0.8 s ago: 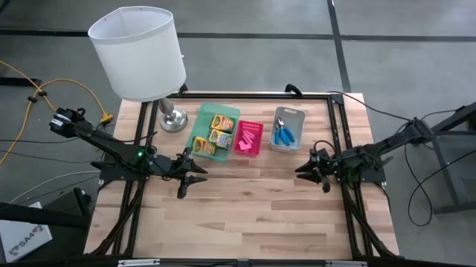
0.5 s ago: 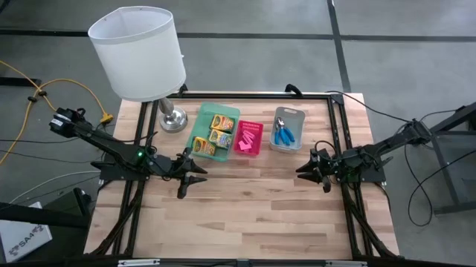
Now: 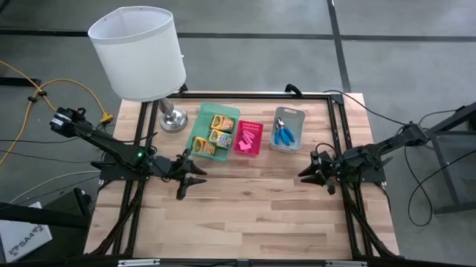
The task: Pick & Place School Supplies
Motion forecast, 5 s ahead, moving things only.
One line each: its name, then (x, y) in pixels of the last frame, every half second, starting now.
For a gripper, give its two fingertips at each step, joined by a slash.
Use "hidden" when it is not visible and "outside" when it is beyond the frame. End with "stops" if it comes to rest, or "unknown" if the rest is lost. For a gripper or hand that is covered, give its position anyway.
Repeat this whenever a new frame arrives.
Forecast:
robot's left gripper: (207, 175)/(207, 181) (206, 177)/(206, 184) (206, 177)/(206, 184) (205, 178)/(204, 184) (189, 178)/(186, 184) (182, 178)/(178, 184) (183, 177)/(180, 183) stops

